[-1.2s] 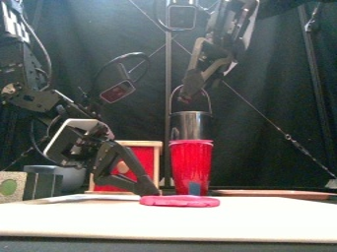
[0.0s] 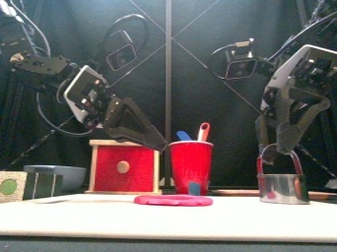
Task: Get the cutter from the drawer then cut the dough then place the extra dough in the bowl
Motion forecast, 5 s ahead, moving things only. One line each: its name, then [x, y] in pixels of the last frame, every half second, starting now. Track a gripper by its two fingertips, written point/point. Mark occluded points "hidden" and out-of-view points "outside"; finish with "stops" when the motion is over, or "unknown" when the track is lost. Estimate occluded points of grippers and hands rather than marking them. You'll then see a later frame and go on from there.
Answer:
pink dough ring: [173, 200] [173, 200] [173, 200] [173, 200] [173, 200] [173, 200] [184, 179] [164, 116] [114, 106] [81, 131] [65, 148]
robot's left gripper: [153, 135]/[152, 132] [165, 124]/[165, 117] [154, 156]/[154, 144] [162, 169]/[154, 165] [161, 181]/[152, 179] [158, 183]/[151, 183] [174, 145]/[168, 143] [144, 77]/[141, 70] [96, 95]/[97, 90] [70, 121]/[70, 118] [57, 134]/[56, 131]
robot's right gripper: [280, 135]/[262, 152] [259, 115]/[241, 134] [257, 112]/[239, 130] [267, 123]/[247, 139] [273, 127]/[252, 142] [273, 127]/[252, 143] [271, 127]/[251, 143] [269, 128]/[250, 143] [269, 129]/[251, 144] [274, 133]/[255, 148] [275, 133]/[255, 148]

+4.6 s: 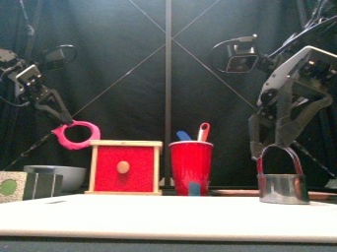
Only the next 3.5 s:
pink dough ring: [77, 135] [62, 151] [55, 156] [54, 155] [67, 144] [64, 145] [64, 145] hidden
robot's left gripper: [67, 124]/[66, 121] [56, 134]/[56, 132] [56, 135]/[56, 132] [56, 138]/[59, 128] [57, 138]/[67, 124] [53, 142]/[67, 125] [56, 140]/[71, 121] [56, 139]/[71, 121]

